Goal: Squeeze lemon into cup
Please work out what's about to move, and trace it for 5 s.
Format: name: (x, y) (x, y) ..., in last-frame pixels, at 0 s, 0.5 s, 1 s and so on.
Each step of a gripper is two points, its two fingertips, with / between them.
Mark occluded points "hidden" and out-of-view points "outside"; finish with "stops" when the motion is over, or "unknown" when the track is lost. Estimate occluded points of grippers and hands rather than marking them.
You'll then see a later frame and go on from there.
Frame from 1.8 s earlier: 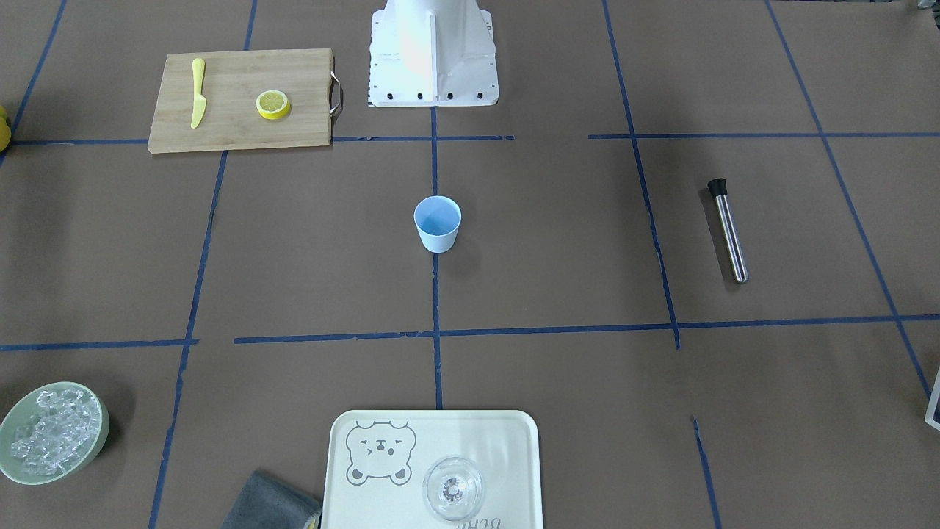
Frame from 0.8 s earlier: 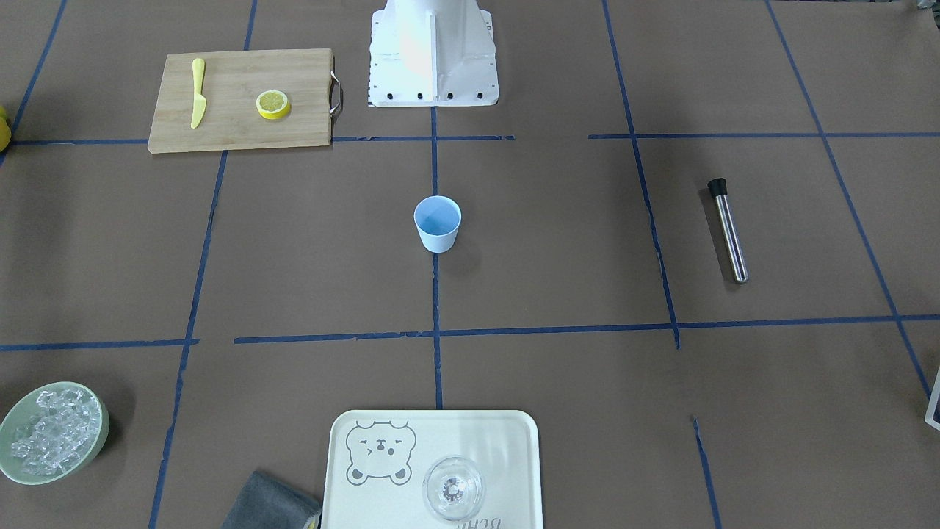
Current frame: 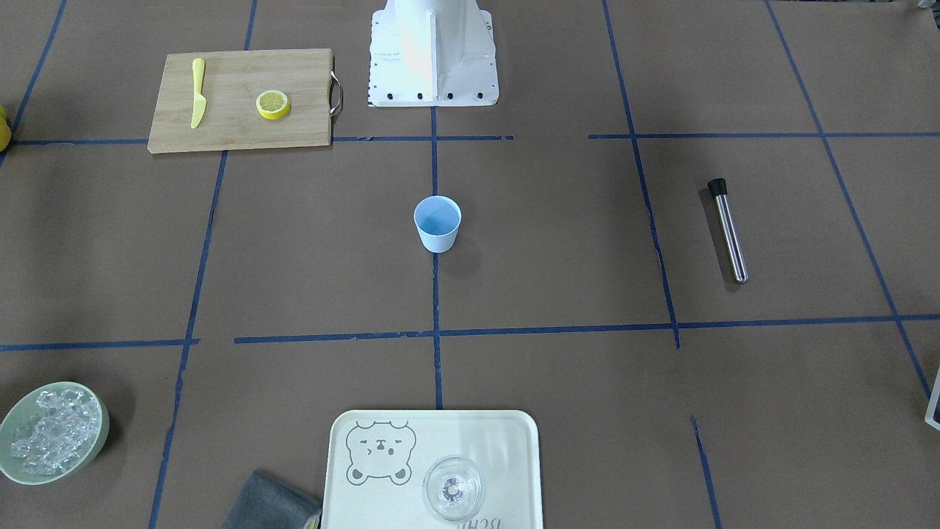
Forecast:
robot's right gripper: outside (116, 200)/(60, 218) (247, 146)/(198, 160) (286, 113)/(240, 120) (288, 103)/(244, 106) (289, 99)/(245, 101) (290, 100)/(246, 102) (290, 101)/(247, 104) (290, 104)/(247, 106) (289, 107)/(252, 109) (287, 109)/(256, 110)

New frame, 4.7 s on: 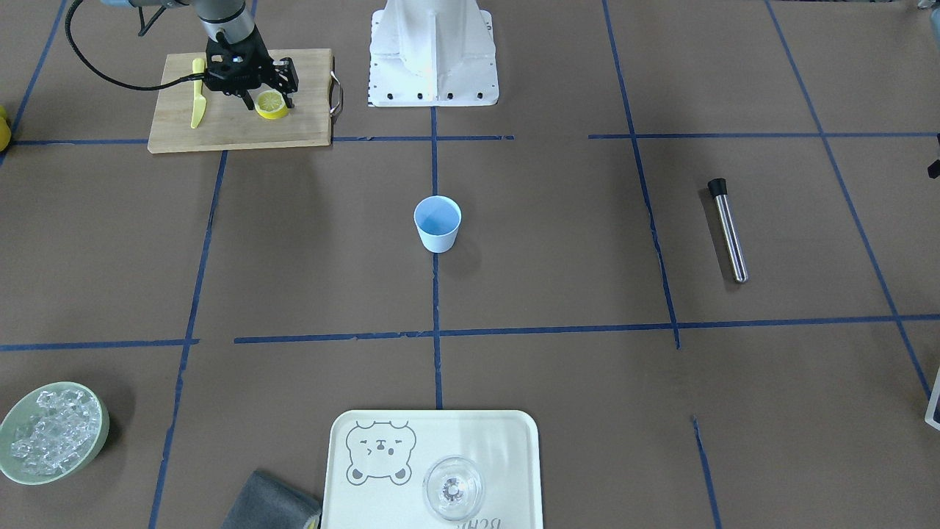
lemon slice: (270, 103) (273, 104) (275, 106) (278, 107) (315, 130) (353, 152) (388, 175) (419, 198) (435, 210) (439, 214) (439, 219)
robot's right gripper: (288, 108)/(255, 109) (286, 110)/(256, 111) (286, 110)/(255, 112) (297, 111)/(266, 113) (326, 125)/(295, 127) (372, 155)/(338, 156) (416, 188)/(380, 187) (451, 210)/(414, 209) (452, 217)/(414, 215) (455, 221)/(413, 218) (454, 217)/(404, 215)

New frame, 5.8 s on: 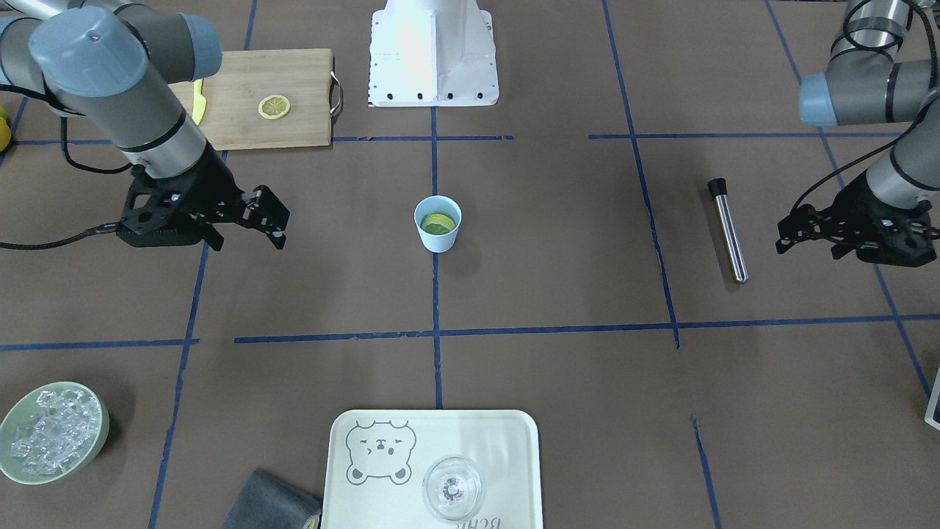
steel muddler with black tip: (728, 229) (728, 229) (720, 228) (696, 223) (672, 219) (598, 208) (492, 191) (453, 188) (442, 189) (438, 199) (436, 208)
robot's left gripper: (830, 256)/(779, 250) (756, 266)/(710, 261) (749, 261)/(709, 258) (733, 261)/(719, 259) (699, 248)/(683, 244) (593, 249)/(574, 239) (472, 202)/(454, 187) (441, 186)/(423, 172) (442, 196)/(425, 183) (436, 204)/(420, 191) (431, 207)/(415, 196)
robot's right gripper: (282, 245)/(225, 247) (231, 255)/(172, 260) (231, 254)/(172, 259) (232, 253)/(172, 258) (232, 250)/(173, 256) (217, 256)/(157, 260) (193, 264)/(132, 266) stops

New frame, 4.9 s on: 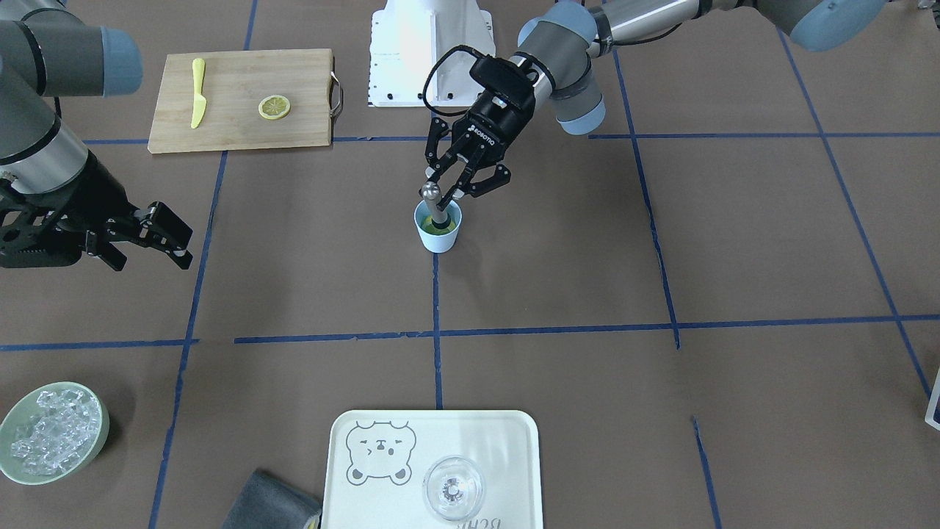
steel muddler with black tip: (436, 209) (434, 204) (431, 200) (430, 193) (450, 188) (551, 226) (653, 264) (704, 265) (734, 250) (765, 235) (762, 232)
robot's left gripper: (431, 206)/(416, 194) (431, 212)/(415, 200) (431, 212)/(416, 201) (419, 182)/(403, 169) (448, 193)/(429, 182) (543, 251)/(523, 242) (669, 297)/(649, 289) (725, 287)/(707, 280) (782, 263)/(765, 260) (788, 262)/(772, 261) (770, 261)/(755, 262)

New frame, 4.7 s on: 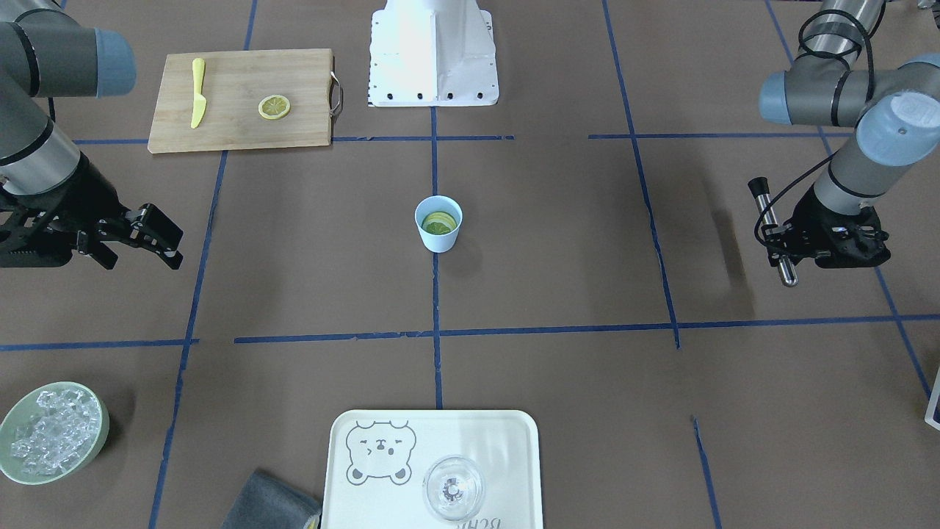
steel muddler with black tip: (774, 231) (757, 232) (742, 234) stops
robot's left gripper: (784, 263)/(768, 263) (765, 264)/(750, 264) (749, 266)/(734, 267) (744, 265)/(729, 265) (757, 263)/(719, 263) (807, 255)/(753, 248) (932, 236)/(873, 221) outside outside outside outside
robot's right gripper: (177, 265)/(117, 265) (177, 265)/(116, 265) (177, 266)/(117, 266) (178, 266)/(118, 266) (179, 265)/(119, 266) (156, 265)/(94, 268) (75, 272)/(12, 277) outside outside outside outside

